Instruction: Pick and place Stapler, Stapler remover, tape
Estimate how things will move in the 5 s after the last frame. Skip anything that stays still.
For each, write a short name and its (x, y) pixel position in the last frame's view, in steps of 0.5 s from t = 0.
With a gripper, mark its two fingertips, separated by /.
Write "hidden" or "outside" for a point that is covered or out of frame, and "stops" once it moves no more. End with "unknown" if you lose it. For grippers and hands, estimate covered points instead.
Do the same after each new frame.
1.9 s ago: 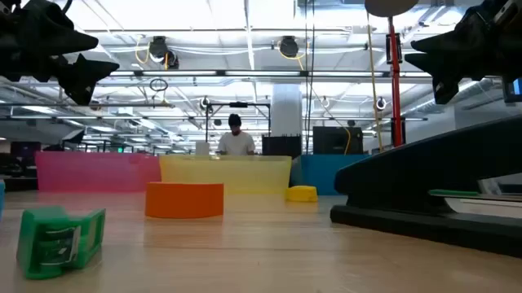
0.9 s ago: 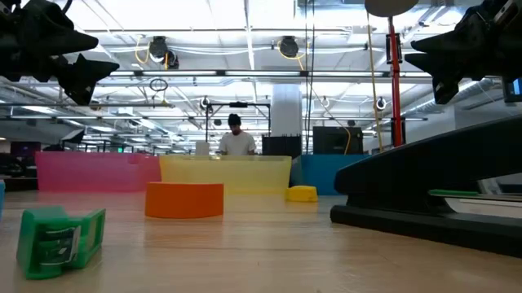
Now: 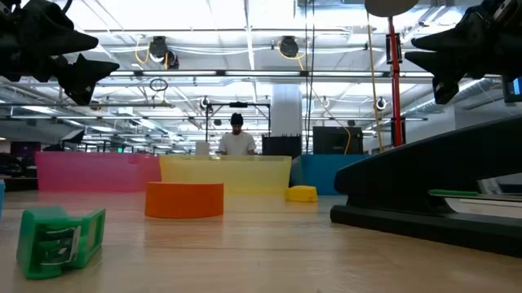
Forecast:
robot's left gripper: (117, 67)/(98, 44) (117, 67)/(99, 44) (112, 4)/outside (112, 7)/outside (115, 13)/outside (118, 17)/outside (120, 23)/outside (120, 24)/outside (120, 25)/outside (120, 25)/outside (119, 17)/outside
robot's right gripper: (411, 44)/(405, 56) (407, 44)/(404, 57) (408, 37)/(404, 51) (411, 30)/(406, 44) (411, 4)/(406, 20) (503, 110)/(503, 113) outside outside outside outside outside

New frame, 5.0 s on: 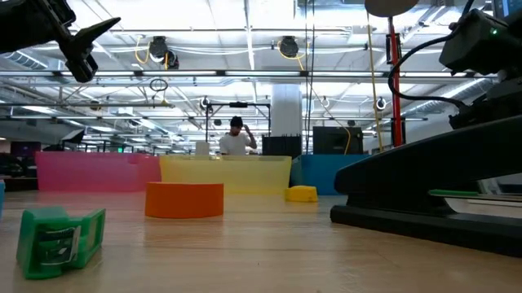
white stapler: (492, 196) (424, 109) (324, 38) hidden hidden (279, 1) (274, 1) (271, 2) (271, 2) (267, 3) (263, 3)
robot's left gripper: (119, 17)/outside (128, 28)/outside (142, 27)/outside outside outside outside outside outside outside outside (245, 4)/outside
robot's right gripper: outside (415, 99)/(418, 113) (323, 45)/(324, 50) (276, 16)/(276, 2) outside outside (279, 5)/outside (278, 7)/outside (279, 7)/outside (276, 10)/outside (274, 9)/outside

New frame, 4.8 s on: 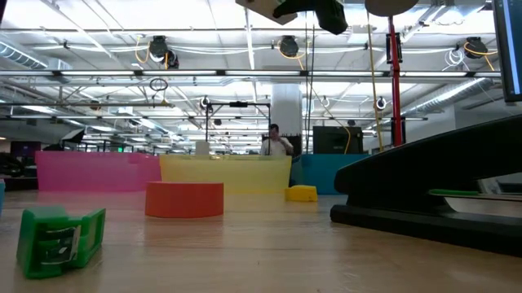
white stapler: (264, 3) (262, 4) (261, 4) (260, 5) (259, 7) (223, 22) (186, 42) (150, 73) (128, 110) (123, 142) (119, 158)
robot's left gripper: (245, 4)/outside (244, 3)/outside (244, 5)/outside (245, 20)/outside (244, 20)/(253, 7) (221, 31)/(230, 21) (175, 60)/(184, 59) (129, 79)/(140, 79) (122, 129)/(134, 127) (116, 152)/(127, 150) (112, 166)/(124, 165)
robot's right gripper: (275, 10)/outside (272, 8)/outside (271, 12)/outside (268, 12)/outside (269, 13)/outside (278, 16)/outside (297, 23)/outside (299, 29)/(298, 6) (292, 33)/(300, 15) (286, 40)/(294, 42) (320, 49)/(321, 64)

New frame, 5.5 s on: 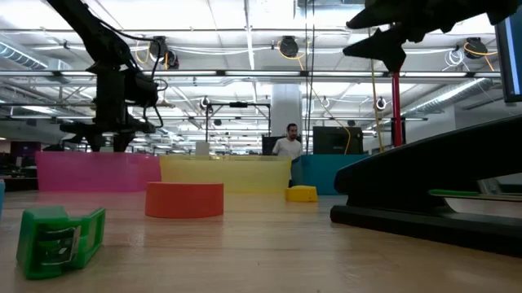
robot's left gripper: (99, 166)/(112, 166) (85, 176)/(99, 176) (80, 175)/(109, 177) (99, 142)/(129, 138) (122, 100)/(145, 82) (160, 57)/(171, 24) (154, 39)/outside (120, 40)/outside (100, 27)/outside (97, 26)/outside (98, 26)/outside
robot's right gripper: (347, 26)/(344, 51) (354, 18)/(350, 44) (354, 18)/(350, 44) (356, 26)/(352, 51) (357, 29)/(353, 54) (361, 21)/(355, 50) outside outside outside outside/(514, 21) outside/(506, 25)

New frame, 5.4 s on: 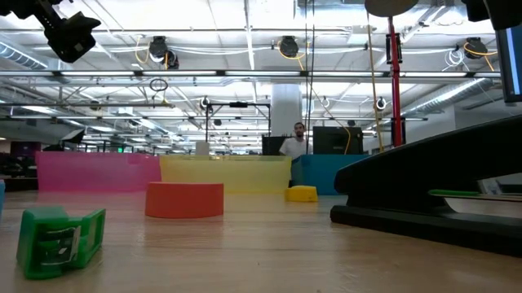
black stapler: (449, 189) (449, 189) (449, 189) (448, 189) (448, 189) (447, 189) (446, 190) (448, 191) (454, 182) (424, 90) (318, 71)
robot's left gripper: (98, 26)/outside (98, 26)/outside (98, 26)/outside (98, 26)/outside (98, 26)/outside (98, 26)/outside (98, 26)/outside (98, 26)/outside (98, 26)/outside (102, 14)/outside (125, 1)/outside
robot's right gripper: outside/(506, 25) outside/(480, 35) outside/(475, 44) outside outside outside outside outside outside (445, 85)/(462, 107) (304, 64)/(320, 83)

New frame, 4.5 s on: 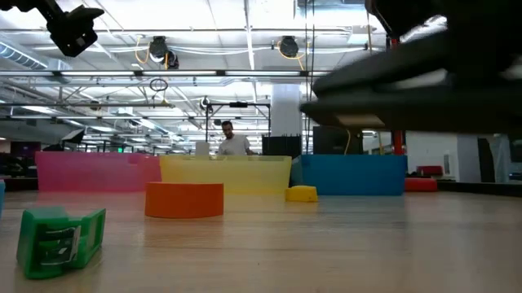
black stapler: (424, 90) (318, 71) (266, 66) (250, 70) (233, 74) (246, 86) (248, 88) (244, 85) (234, 87) (224, 89) (206, 102)
robot's left gripper: (102, 14)/outside (125, 1)/outside (169, 12)/outside (180, 29)/outside outside (203, 15)/outside (221, 56)/(219, 36) (236, 78)/(238, 55) (234, 82)/(233, 67) (225, 80)/(221, 70) (183, 91)/(181, 84)
robot's right gripper: (445, 85)/(462, 107) (304, 64)/(320, 83) (235, 66)/(247, 79) (221, 61)/(230, 73) (244, 89)/(251, 97) (264, 105)/(267, 109) (271, 107)/(272, 112) (265, 102)/(267, 108) (262, 102)/(265, 109) (263, 98)/(266, 108) (268, 92)/(271, 111)

